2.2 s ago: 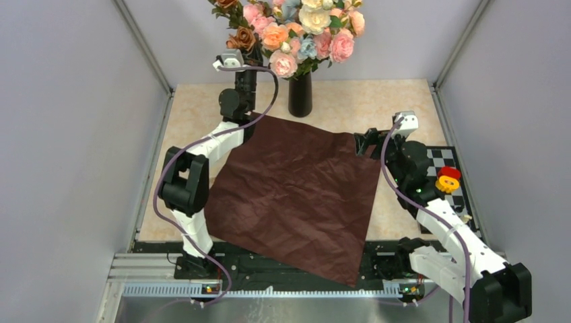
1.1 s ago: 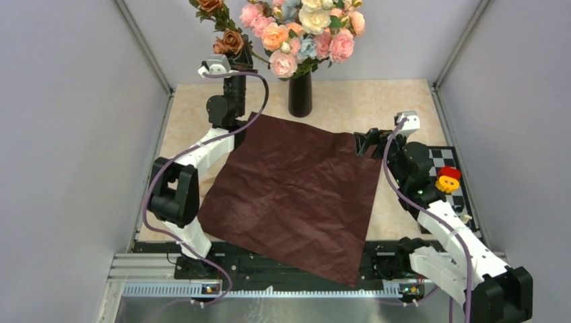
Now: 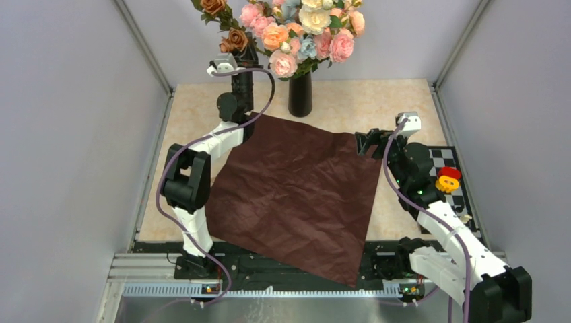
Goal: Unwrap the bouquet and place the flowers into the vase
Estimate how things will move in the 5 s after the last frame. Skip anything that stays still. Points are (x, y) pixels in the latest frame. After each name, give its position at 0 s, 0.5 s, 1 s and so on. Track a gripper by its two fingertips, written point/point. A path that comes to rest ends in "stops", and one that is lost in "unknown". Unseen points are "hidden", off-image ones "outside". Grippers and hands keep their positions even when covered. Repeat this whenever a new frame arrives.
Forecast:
orange-brown rose stem: (232, 31) (238, 31) (243, 30) (245, 31) (250, 35) (252, 38) (255, 41) (255, 42) (254, 45) (252, 55) (249, 67)
pastel flower bouquet: (303, 31) (304, 31) (305, 31) (320, 32) (347, 43) (368, 99) (359, 120) (361, 127) (362, 132) stops
dark brown wrapping paper: (294, 195) (294, 195) (294, 195) (294, 195) (294, 195) (294, 195) (291, 198) (289, 202) (288, 204) (286, 207) (284, 208)
robot's left gripper: (248, 32)/(248, 32) (255, 33)/(255, 33) (261, 36)/(261, 36) (264, 39)/(264, 39) (266, 45)/(266, 45) (265, 47)/(265, 47) (267, 48)/(267, 48) (267, 50)/(267, 50) (268, 56)/(268, 56) (265, 67)/(265, 67) (256, 78)/(256, 78)
robot's right gripper: (358, 132)/(380, 130) (358, 132)/(381, 130) (358, 132)/(380, 130) (357, 133)/(379, 131) (356, 133)/(378, 132) (345, 127)/(364, 125) (339, 116)/(357, 113) (348, 131)/(367, 130) (345, 152)/(364, 152) (346, 176)/(365, 178) (351, 199)/(371, 207)

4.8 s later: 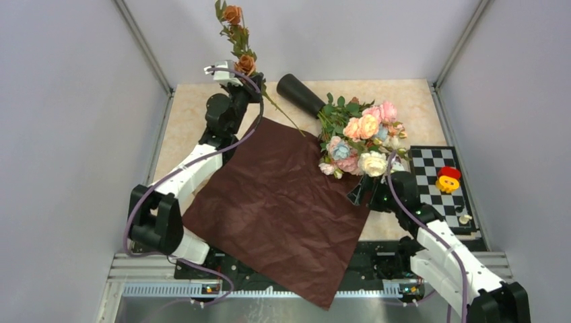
orange-brown rose stem: (247, 58) (254, 86) (261, 113) (267, 141) (274, 168) stops
robot's left gripper: (261, 73)/(261, 73) (249, 89)/(249, 89) (268, 136)/(268, 136) (264, 165)/(283, 160) (257, 98)/(279, 92) (265, 86)/(282, 77) (270, 79)/(284, 69) (272, 82)/(285, 72) (274, 89)/(287, 78) (272, 90)/(285, 79) (262, 82)/(276, 72)
robot's right gripper: (348, 195)/(368, 200) (358, 197)/(378, 207) (370, 172)/(394, 179) (345, 139)/(369, 138) (322, 107)/(344, 108) (310, 106)/(324, 112) (311, 104)/(322, 109) (310, 106)/(319, 111) (311, 103)/(317, 106) (311, 101)/(311, 101) (317, 102)/(317, 102)

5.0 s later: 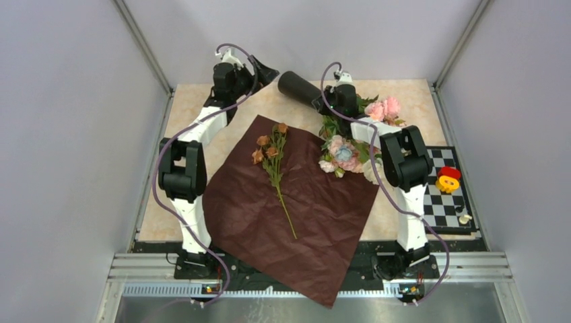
orange-brown rose stem: (275, 168) (280, 168) (283, 170) (283, 170) (284, 170) (283, 170) (283, 169) (284, 169) (286, 170) stops
black vase: (302, 93) (310, 93) (315, 96) (317, 96) (318, 96) (316, 93) (315, 90) (318, 94) (319, 99) (316, 105) (312, 111)
pastel flower bouquet: (360, 138) (365, 143) (368, 151) (367, 149) (367, 147) (365, 146) (364, 145) (369, 152) (373, 159) (373, 164) (374, 169)
dark brown wrapping paper: (285, 206) (288, 208) (289, 211) (290, 211) (291, 211) (290, 210) (290, 209) (291, 211) (292, 213) stops
robot's left gripper: (262, 81)/(277, 72) (258, 85)/(272, 76) (259, 90)/(273, 81) (260, 89)/(274, 81) (260, 90)/(274, 81) (260, 91)/(274, 83) (257, 91)/(272, 84) (257, 93)/(273, 87) (257, 91)/(273, 87) (260, 91)/(276, 86) (277, 91)/(292, 83)
robot's right gripper: (316, 102)/(316, 102) (325, 107)/(325, 107) (328, 113)/(329, 113) (331, 107)/(336, 108) (331, 107)/(337, 110) (329, 101)/(334, 105) (328, 100)/(328, 100) (331, 101)/(331, 101) (329, 106)/(329, 106) (328, 118)/(328, 118) (324, 127)/(324, 127)

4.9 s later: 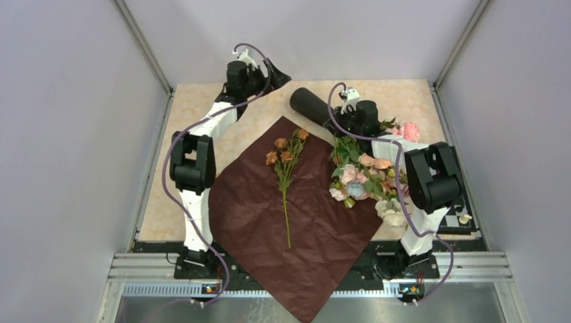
black vase: (313, 109) (309, 118) (306, 112) (302, 106) (288, 101) (286, 101) (284, 101) stops
pastel flower bouquet: (373, 169) (376, 171) (374, 152) (369, 136) (344, 152) (344, 154) (344, 154) (344, 154) (342, 153) (341, 152) (338, 147)
robot's left gripper: (274, 85)/(289, 78) (278, 104)/(294, 95) (284, 104)/(290, 100) (279, 104)/(283, 101) (288, 121)/(292, 118) (262, 103)/(278, 94) (236, 85)/(252, 74) (218, 93)/(232, 83) (225, 90)/(238, 81) (226, 91)/(239, 82) (227, 96)/(240, 86)
robot's right gripper: (325, 125)/(325, 125) (322, 131)/(322, 131) (321, 128)/(321, 128) (313, 107)/(313, 107) (295, 73)/(296, 72) (301, 111)/(309, 112) (303, 106)/(313, 111) (300, 106)/(308, 111) (296, 112)/(304, 118) (296, 109)/(303, 115) (296, 105)/(300, 109)

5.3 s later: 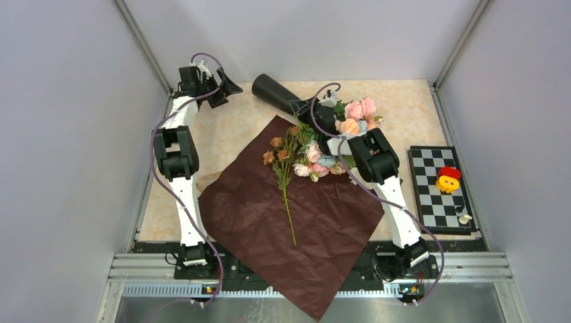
black vase: (277, 95) (275, 96) (273, 101) (262, 110) (257, 111) (254, 112) (254, 112) (252, 112) (249, 114) (245, 116) (240, 118)
pastel flower bouquet: (335, 141) (336, 138) (345, 134) (346, 131) (344, 131) (344, 131) (344, 131) (344, 125) (343, 117) (336, 116) (328, 121)
robot's left gripper: (228, 99)/(240, 89) (225, 98)/(238, 88) (225, 92)/(237, 82) (230, 110)/(239, 100) (232, 122)/(239, 112) (222, 107)/(234, 94) (226, 109)/(236, 98) (229, 108)/(235, 100) (226, 112)/(233, 105) (232, 127)/(238, 120) (242, 137)/(248, 129)
robot's right gripper: (291, 102)/(292, 103) (290, 102)/(290, 102) (289, 106)/(289, 106) (278, 113)/(278, 113) (272, 115)/(272, 115) (271, 117)/(271, 117) (271, 117)/(271, 117) (266, 113)/(266, 113) (262, 112)/(262, 112) (252, 116)/(252, 116) (246, 121)/(247, 121)

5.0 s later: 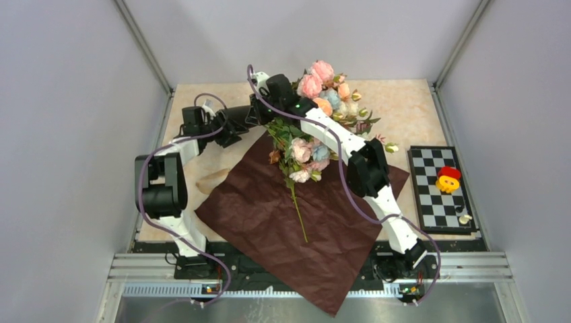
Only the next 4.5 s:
black vase: (240, 118) (240, 123) (241, 128) (244, 130) (247, 133) (245, 137) (243, 142) stops
pastel flower bouquet: (327, 121) (333, 118) (338, 116) (341, 113) (341, 112) (337, 114) (334, 114) (331, 112) (326, 114) (326, 118)
robot's left gripper: (241, 136)/(247, 129) (222, 119)/(234, 111) (220, 123)/(231, 114) (225, 128)/(235, 119) (235, 125)/(245, 118) (238, 126)/(248, 119) (238, 128)/(247, 120) (235, 129)/(244, 121) (231, 131)/(240, 122) (228, 135)/(237, 126)
robot's right gripper: (247, 121)/(247, 121) (250, 124)/(250, 123) (252, 128)/(252, 128) (253, 130)/(253, 129) (253, 130)/(254, 130) (247, 132)/(250, 129) (245, 133)/(248, 129) (243, 132)/(246, 129) (240, 135)/(242, 132) (238, 139)/(240, 136)

